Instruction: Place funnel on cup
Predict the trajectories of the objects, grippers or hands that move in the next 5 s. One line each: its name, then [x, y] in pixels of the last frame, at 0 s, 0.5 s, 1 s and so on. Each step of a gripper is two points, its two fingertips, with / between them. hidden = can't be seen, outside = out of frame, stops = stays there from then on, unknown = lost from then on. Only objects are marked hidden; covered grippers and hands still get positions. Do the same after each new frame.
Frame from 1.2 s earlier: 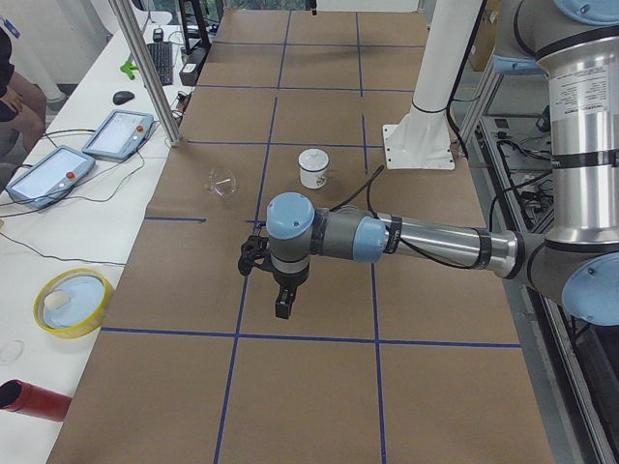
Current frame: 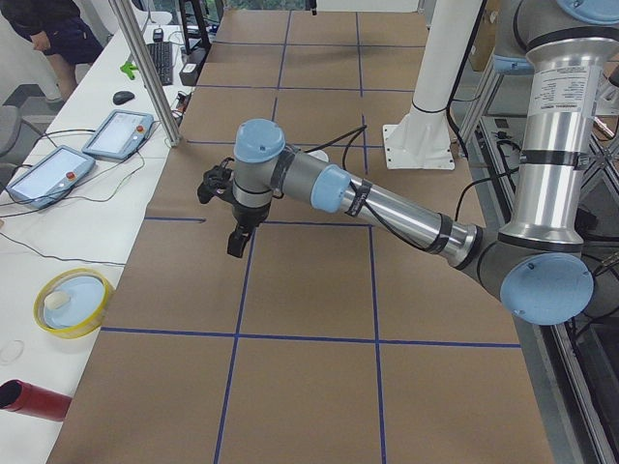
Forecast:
white round lid: [313, 159] [313, 159] [313, 159] [313, 159] [313, 159] [313, 159] [313, 159] [309, 155] [305, 151] [303, 158] [304, 179]
robot's left gripper: [238, 255]/[254, 227] [239, 225]/[254, 199] [268, 181]/[274, 158] [297, 156]/[297, 136] [317, 158]/[315, 140] [317, 157]/[315, 141] [315, 158]/[313, 143] [314, 158]/[313, 146] [312, 155]/[311, 148] [301, 143]/[301, 136] [303, 172]/[305, 164]

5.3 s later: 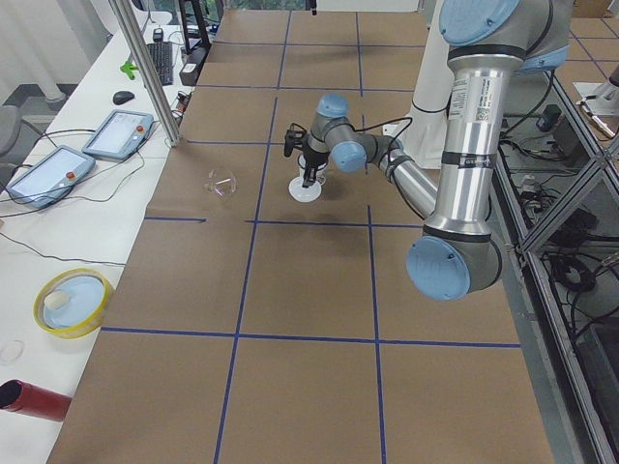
white round lid: [305, 189] [306, 196] [308, 203] stops
clear glass funnel: [221, 183] [221, 183] [221, 183] [221, 183] [221, 183] [221, 183] [220, 183] [218, 184] [217, 185] [217, 167] [238, 157]
robot's left gripper: [305, 187]/[306, 179] [308, 203]/[308, 195] [310, 205]/[310, 197] [309, 207]/[310, 196] [302, 192]/[303, 172] [273, 167]/[263, 144] [238, 174]/[223, 154] [220, 182]/[207, 165] [209, 175]/[207, 173] [208, 160]/[208, 159] [226, 124]/[226, 122]

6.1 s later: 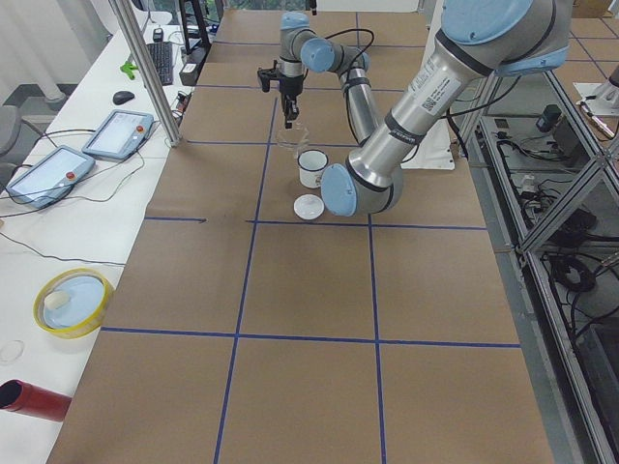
clear glass funnel: [292, 138] [302, 145] [311, 151] [314, 155] [315, 157] [315, 157] [315, 157] hidden hidden hidden hidden
robot's left gripper: [289, 129]/[288, 128] [303, 138]/[303, 137] [307, 142]/[307, 142] [313, 149]/[312, 148] [313, 149]/[313, 148] [313, 147]/[311, 137] [291, 136]/[294, 119] [250, 177]/[264, 158] [240, 265]/[256, 238] [272, 321]/[286, 289] [276, 322]/[289, 288]

